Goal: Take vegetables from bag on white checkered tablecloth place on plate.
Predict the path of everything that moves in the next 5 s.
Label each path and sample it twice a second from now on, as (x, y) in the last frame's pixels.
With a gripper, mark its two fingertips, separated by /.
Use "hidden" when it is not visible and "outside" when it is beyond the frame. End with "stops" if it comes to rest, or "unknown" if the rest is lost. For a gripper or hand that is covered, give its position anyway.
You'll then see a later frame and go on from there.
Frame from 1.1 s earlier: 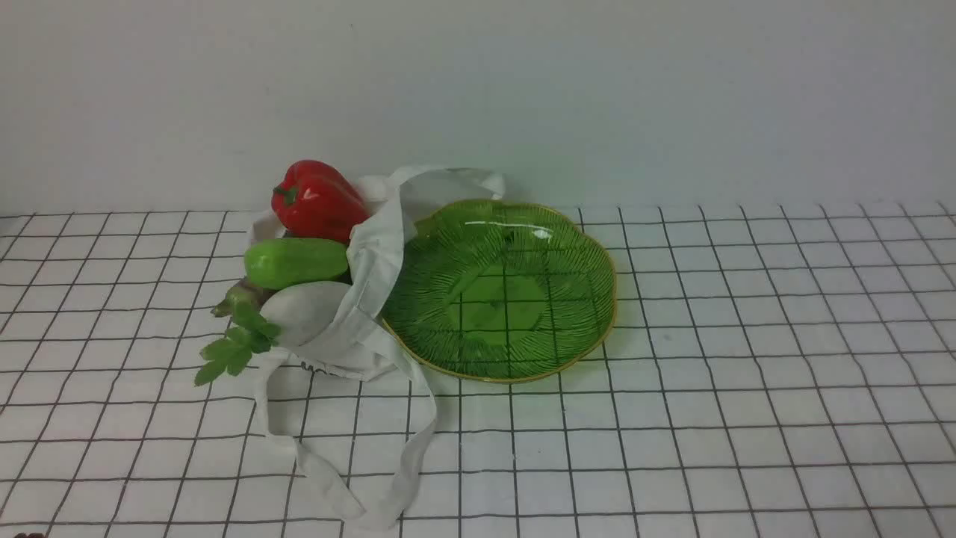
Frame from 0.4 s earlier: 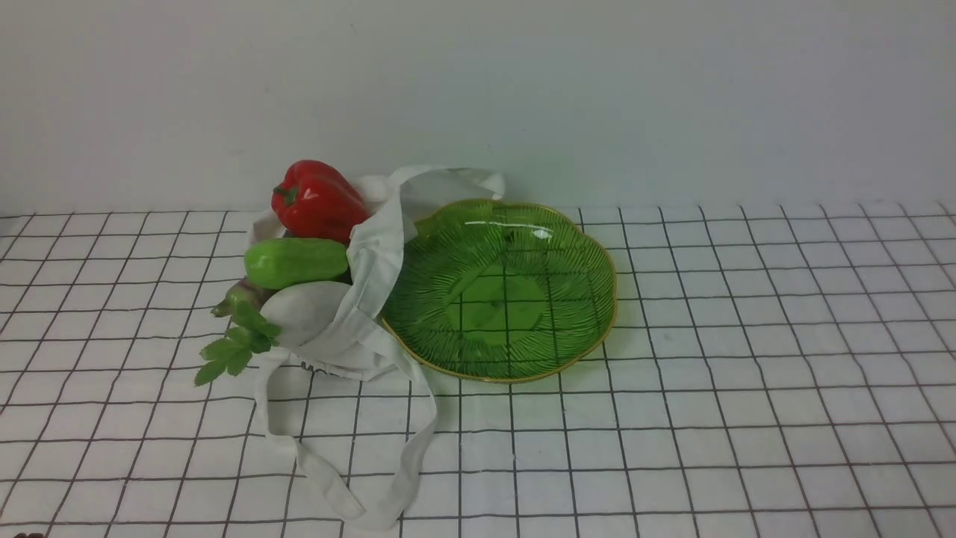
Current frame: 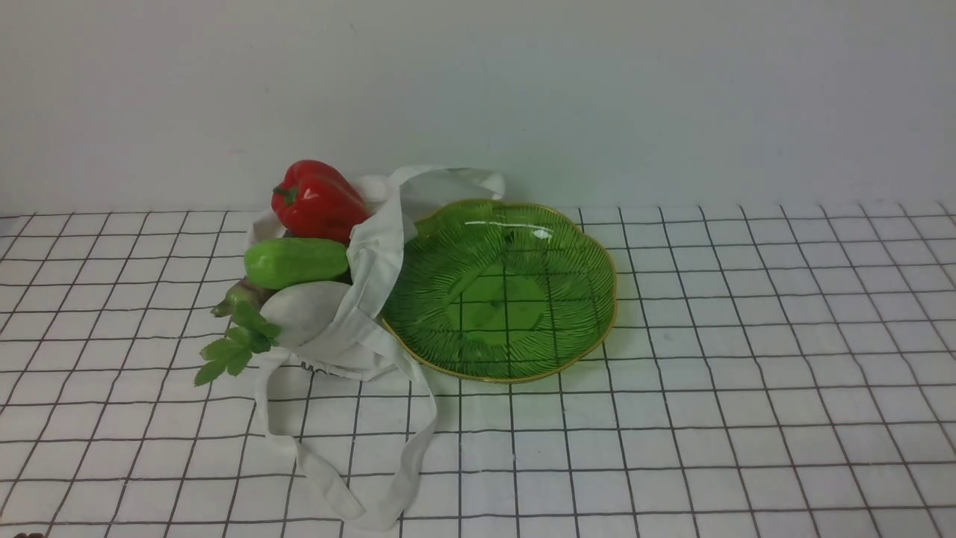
green cucumber: (299, 263) (299, 263) (299, 263) (299, 263) (299, 263) (299, 263) (299, 263) (289, 252) (241, 219) (280, 214) (529, 268)
robot's left gripper: outside outside outside (82, 479)/(82, 479) (134, 393)/(135, 393) (169, 260)/(221, 249) (240, 229)/(296, 222) (261, 263)/(305, 261) (178, 194)/(218, 203) (253, 190)/(293, 196) (497, 260)/(533, 270)

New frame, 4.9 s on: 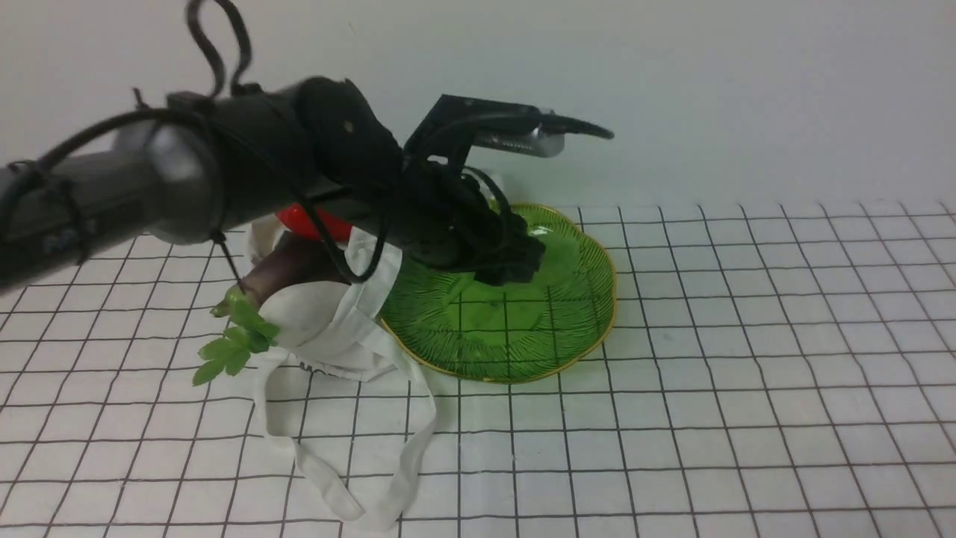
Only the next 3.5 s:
green cucumber: (526, 259) (547, 327) (551, 329) (547, 327) stops
robot's left gripper: (491, 258)/(527, 269) (484, 255)/(540, 267) (285, 226)/(286, 226) (226, 375)/(226, 375) (215, 416)/(215, 416) (38, 492)/(38, 492) outside outside

